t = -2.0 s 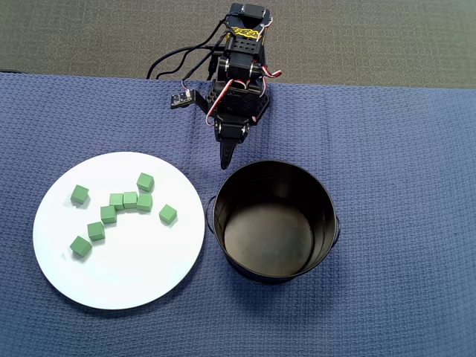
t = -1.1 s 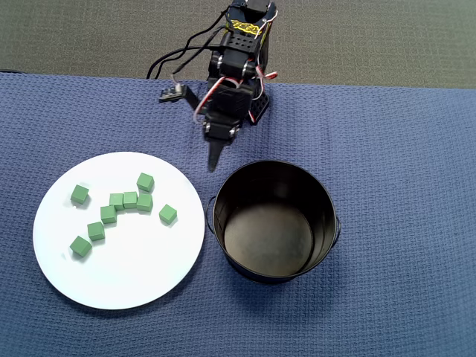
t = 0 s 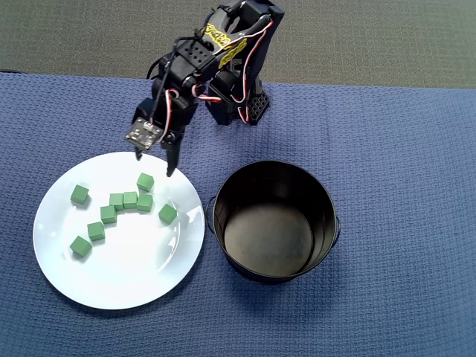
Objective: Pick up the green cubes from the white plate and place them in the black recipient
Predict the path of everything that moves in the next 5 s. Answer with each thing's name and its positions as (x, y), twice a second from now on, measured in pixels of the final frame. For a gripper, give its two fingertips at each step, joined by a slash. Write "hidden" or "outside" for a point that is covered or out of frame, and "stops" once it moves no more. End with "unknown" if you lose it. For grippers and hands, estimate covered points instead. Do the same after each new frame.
green cube: (145, 182) (145, 182) (145, 182) (144, 183) (147, 178) (197, 160) (284, 213) (299, 239) (302, 245) stops
gripper: (140, 165)/(158, 175) (126, 176)/(144, 185) (127, 181)/(144, 190) (136, 185)/(140, 188) (142, 183)/(144, 184) (192, 163)/(194, 165) (273, 196)/(281, 202) (189, 192)/(191, 205) (170, 201)/(158, 209) (185, 206)/(173, 218) (181, 206)/(171, 218)

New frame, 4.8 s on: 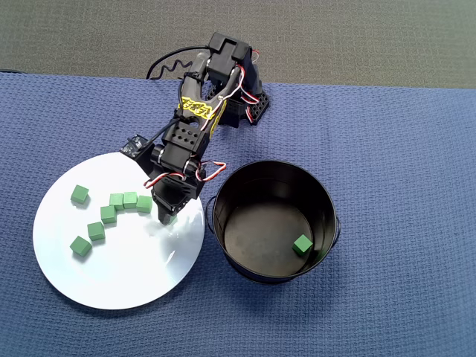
green cube: (168, 214) (168, 214) (163, 203) (158, 191) (222, 195) (271, 245) stops
gripper: (186, 206)/(175, 218) (176, 209)/(166, 221) (176, 210)/(174, 213) (165, 192)/(163, 194) (223, 192)/(222, 194) (258, 202)/(257, 221) (159, 193)/(159, 196) (138, 194)/(139, 202) (136, 196)/(138, 214) (141, 196)/(143, 208) (140, 197)/(140, 200)

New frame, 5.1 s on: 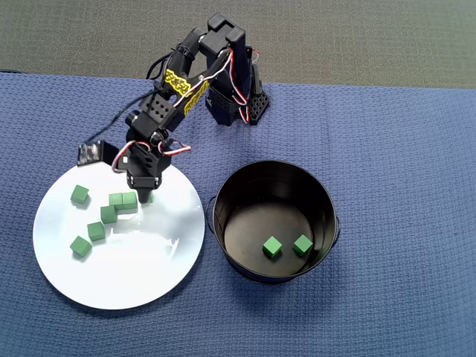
green cube: (146, 196) (171, 176) (274, 208) (281, 211) (288, 214) (292, 216) stops
green cube: (129, 200) (129, 200) (129, 200) (129, 200) (129, 200) (129, 200) (129, 200) (129, 200) (129, 180) (169, 175) (267, 196)
gripper: (143, 194)/(143, 197) (167, 173)/(166, 175) (271, 188)/(273, 196) (186, 187)/(189, 202) (126, 186)/(134, 200) (125, 186)/(131, 199) (128, 190)/(132, 204) (129, 198)/(130, 207) (129, 193)/(129, 195) (159, 159)/(158, 161) (268, 189)/(270, 193)

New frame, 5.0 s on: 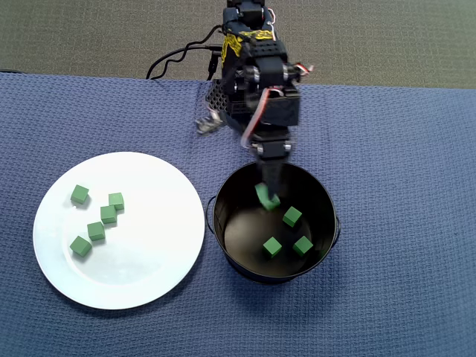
green cube: (272, 247) (267, 258) (264, 264) stops
green cube: (267, 196) (290, 216) (303, 228) stops
green cube: (116, 202) (116, 202) (116, 202) (116, 202) (116, 202) (112, 195) (126, 187) (223, 217) (283, 236) (285, 239) (288, 242)
gripper: (268, 189)/(270, 193) (182, 183)/(184, 193) (132, 184)/(130, 199) (126, 181)/(129, 201) (118, 188)/(121, 205) (113, 192)/(113, 196) (106, 176)/(106, 178) (222, 174)/(222, 175) (226, 186)/(235, 200) (126, 184)/(127, 199) (116, 200)/(117, 215)

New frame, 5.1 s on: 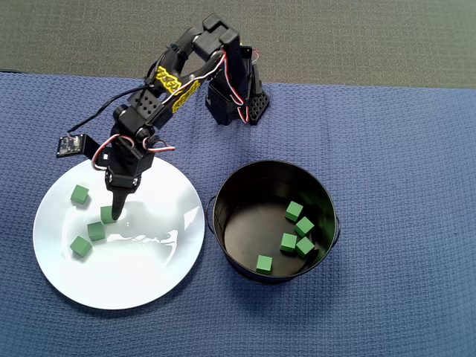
green cube: (109, 214) (109, 214) (109, 212) (114, 200) (185, 187) (281, 215) (273, 220) stops
gripper: (116, 200)/(116, 214) (116, 204)/(114, 219) (111, 209)/(110, 212) (98, 196)/(97, 198) (197, 191)/(197, 192) (270, 188)/(280, 202) (126, 182)/(126, 184) (99, 183)/(89, 199) (90, 183)/(79, 199) (84, 190)/(71, 208) (81, 192)/(80, 194)

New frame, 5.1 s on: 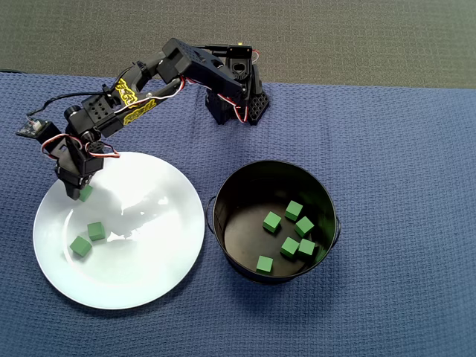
green cube: (84, 192) (172, 194) (246, 201) (258, 232) (266, 250) stops
green cube: (96, 231) (96, 231) (96, 231) (96, 231) (96, 231) (96, 231) (96, 231) (96, 231) (96, 228) (149, 211) (237, 187)
gripper: (82, 192)/(80, 194) (110, 163)/(108, 164) (257, 200)/(257, 202) (193, 196)/(193, 209) (125, 195)/(127, 204) (116, 213)/(117, 223) (110, 223)/(111, 241) (101, 228)/(101, 244) (96, 226)/(96, 232) (92, 191)/(91, 193) (232, 185)/(231, 187)

